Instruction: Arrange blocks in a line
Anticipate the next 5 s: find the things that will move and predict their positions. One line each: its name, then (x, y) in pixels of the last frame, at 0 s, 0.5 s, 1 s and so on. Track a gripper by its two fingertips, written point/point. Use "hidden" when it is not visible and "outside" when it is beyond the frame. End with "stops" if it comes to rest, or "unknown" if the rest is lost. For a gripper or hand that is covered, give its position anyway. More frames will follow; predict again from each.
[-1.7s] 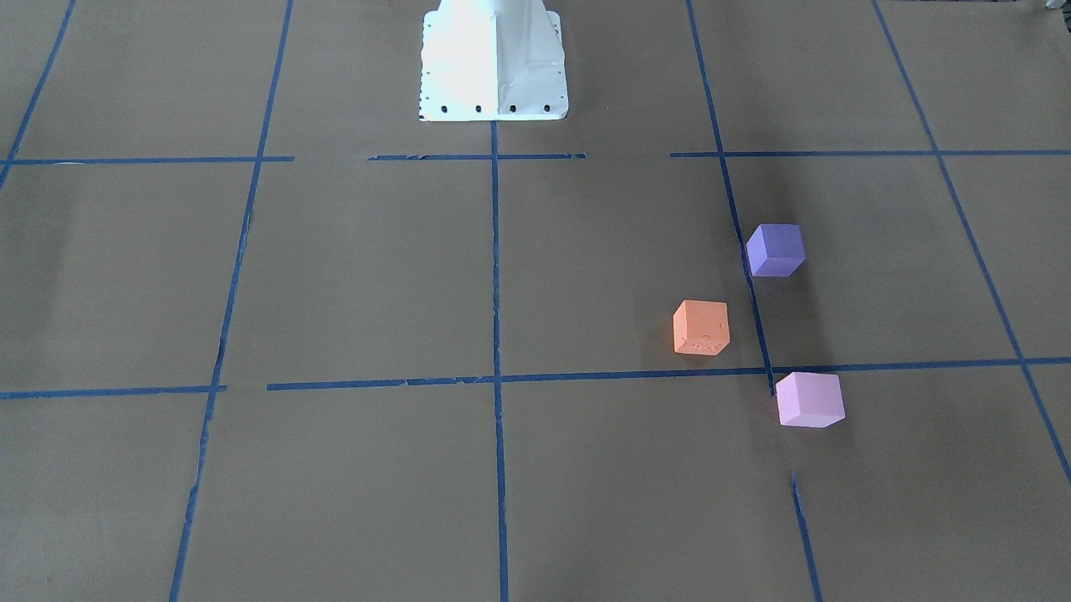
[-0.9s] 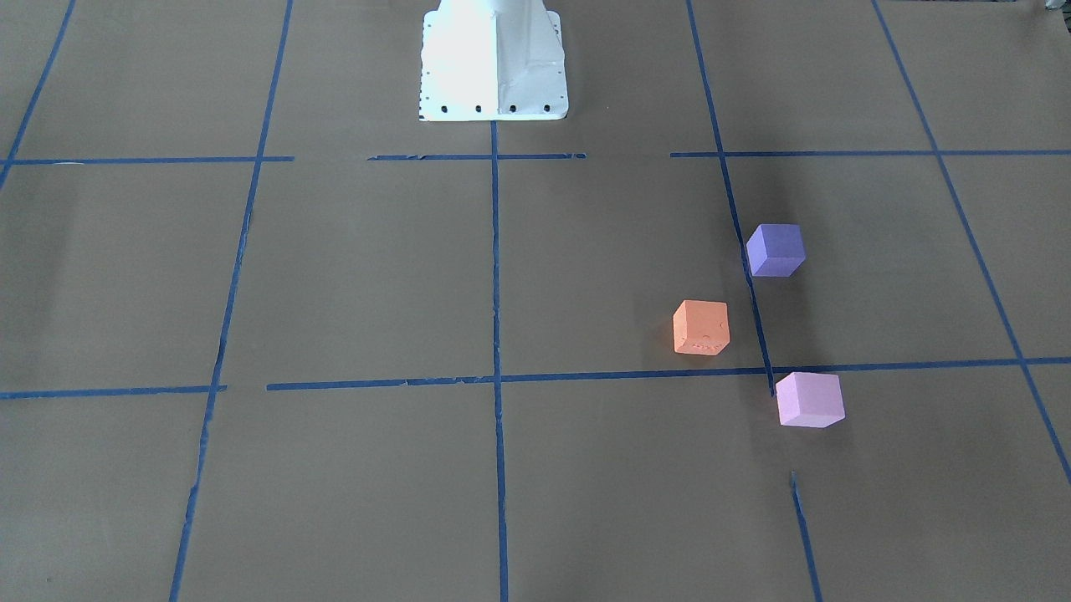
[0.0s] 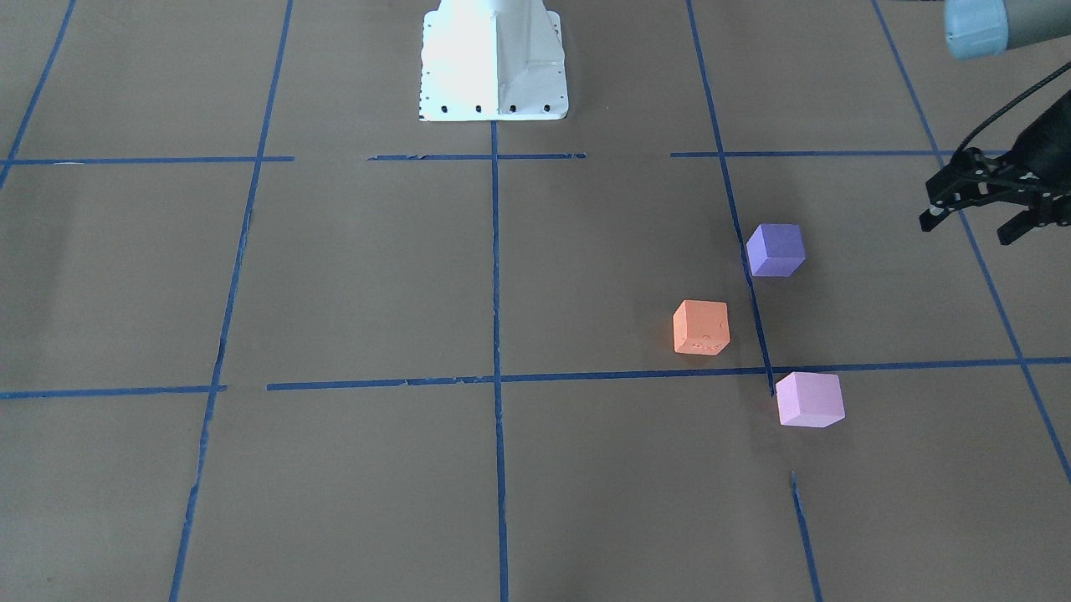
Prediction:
robot's left gripper: (999, 240)/(926, 227) (862, 239)/(795, 228) (786, 256)/(724, 249) (748, 272)/(688, 267) (734, 288)/(676, 282) (742, 304)/(684, 300) (739, 314)/(682, 310) (731, 322)/(674, 320) (727, 326)/(670, 323) (721, 324)/(670, 322) (717, 328)/(683, 327)

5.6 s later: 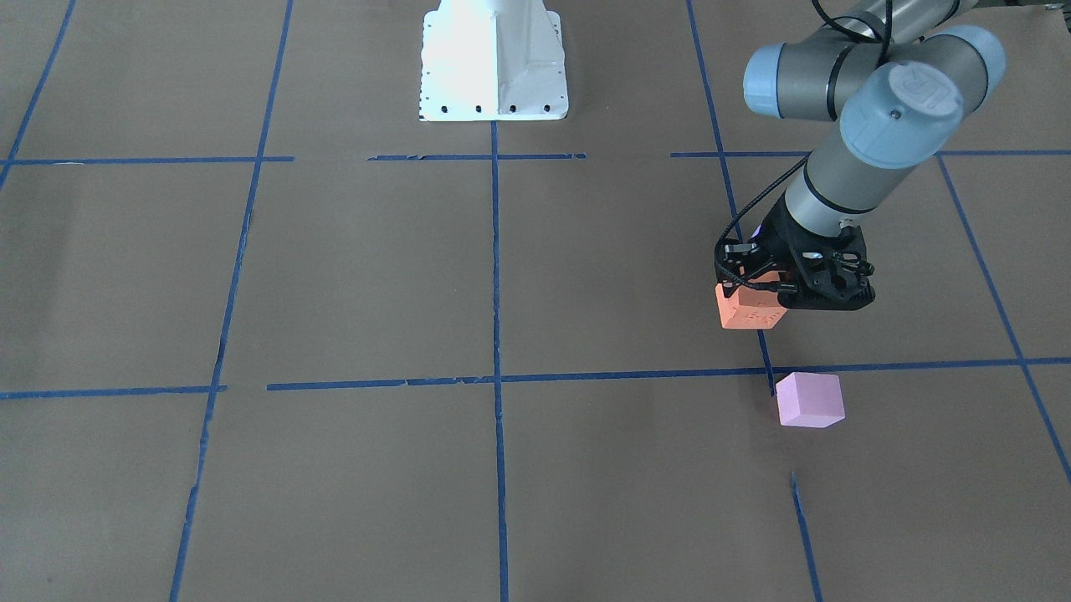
orange block: (750, 301) (784, 309) (817, 317) (830, 322) (813, 323) (807, 323) (803, 323) (800, 323) stops
robot's left gripper: (766, 294)/(727, 292) (817, 293)/(777, 289) (855, 308)/(817, 305) (845, 319)/(809, 317) (825, 318)/(791, 316) (819, 319)/(785, 317) (816, 320)/(782, 317) (810, 320)/(775, 317) (823, 318)/(768, 314) (820, 316)/(764, 311) (842, 298)/(782, 293)

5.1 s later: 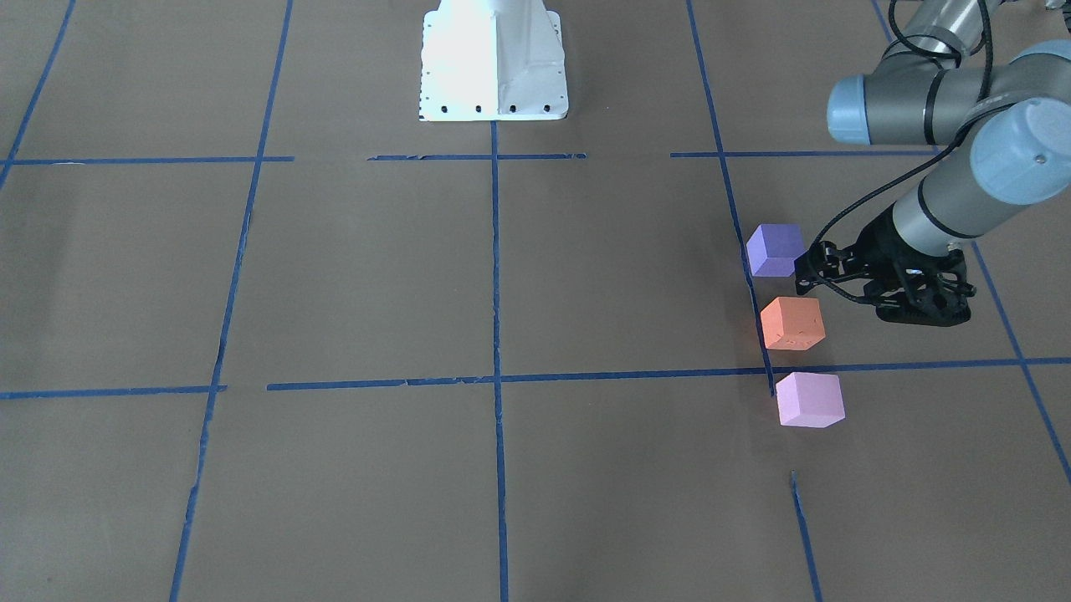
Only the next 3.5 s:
robot's left gripper: (863, 296)/(801, 290) outside/(996, 269) outside outside outside outside outside outside

